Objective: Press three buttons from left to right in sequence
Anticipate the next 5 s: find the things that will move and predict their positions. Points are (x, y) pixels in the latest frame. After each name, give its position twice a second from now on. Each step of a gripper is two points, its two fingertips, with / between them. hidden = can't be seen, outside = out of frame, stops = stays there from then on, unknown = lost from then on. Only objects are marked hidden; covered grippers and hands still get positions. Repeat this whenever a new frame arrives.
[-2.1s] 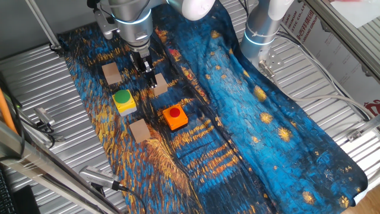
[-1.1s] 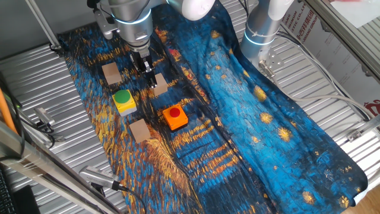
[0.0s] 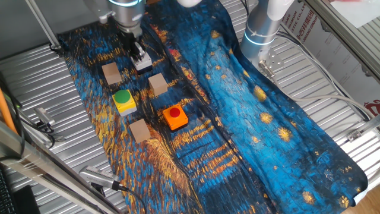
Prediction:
gripper: (136, 62)/(129, 56) (129, 50)/(129, 49) (129, 50)/(129, 49) (129, 49)/(129, 49) (129, 49)/(129, 49) (129, 49)/(129, 49) (129, 49)/(129, 49) (129, 49)/(129, 49) (129, 50)/(129, 50) (127, 46)/(127, 46) (119, 48)/(119, 48)

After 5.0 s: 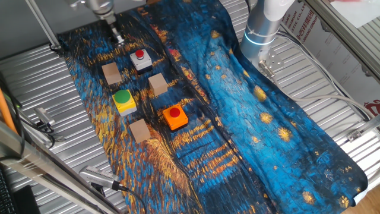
gripper: (118, 48)/(118, 48) (118, 54)/(118, 54) (127, 51)/(127, 51) (131, 50)/(131, 50) (133, 46)/(133, 46) (133, 47)/(133, 47) (134, 50)/(134, 50) (135, 56)/(135, 56) (135, 56)/(135, 56) (133, 53)/(133, 53) (134, 51)/(134, 51)

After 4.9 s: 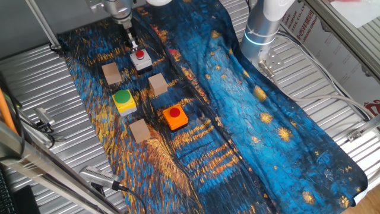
gripper: (133, 52)/(133, 52) (135, 45)/(135, 45) (114, 48)/(114, 48) (93, 57)/(93, 57) (98, 68)/(98, 68) (94, 75)/(94, 75) (97, 82)/(97, 82) (101, 90)/(101, 90) (107, 97)/(107, 97) (111, 100)/(111, 100) (111, 100)/(111, 100)

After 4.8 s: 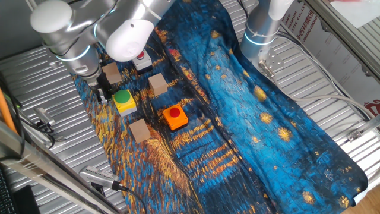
gripper: (111, 100)/(111, 100) (112, 100)/(112, 100) (113, 95)/(113, 95) (111, 91)/(111, 91) (115, 85)/(115, 85) (114, 85)/(114, 85) (114, 85)/(114, 85) (114, 85)/(114, 85) (114, 85)/(114, 85) (115, 88)/(115, 88) (119, 95)/(119, 95)

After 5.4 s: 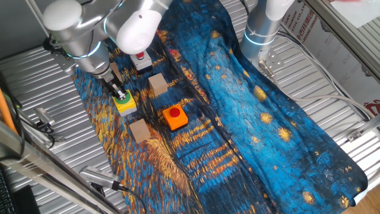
gripper: (122, 99)/(122, 99) (122, 99)/(122, 99) (125, 100)/(125, 100) (144, 110)/(144, 110) (155, 115)/(155, 115) (158, 111)/(158, 111) (162, 108)/(162, 108) stops

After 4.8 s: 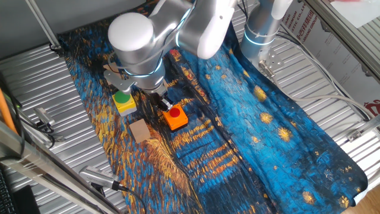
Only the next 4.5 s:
gripper: (162, 109)/(162, 109) (162, 109)/(162, 109) (165, 106)/(165, 106) (173, 111)/(173, 111) (173, 112)/(173, 112) (172, 112)/(172, 112) (172, 115)/(172, 115) (170, 116)/(170, 116) (172, 107)/(172, 107) (174, 105)/(174, 105)

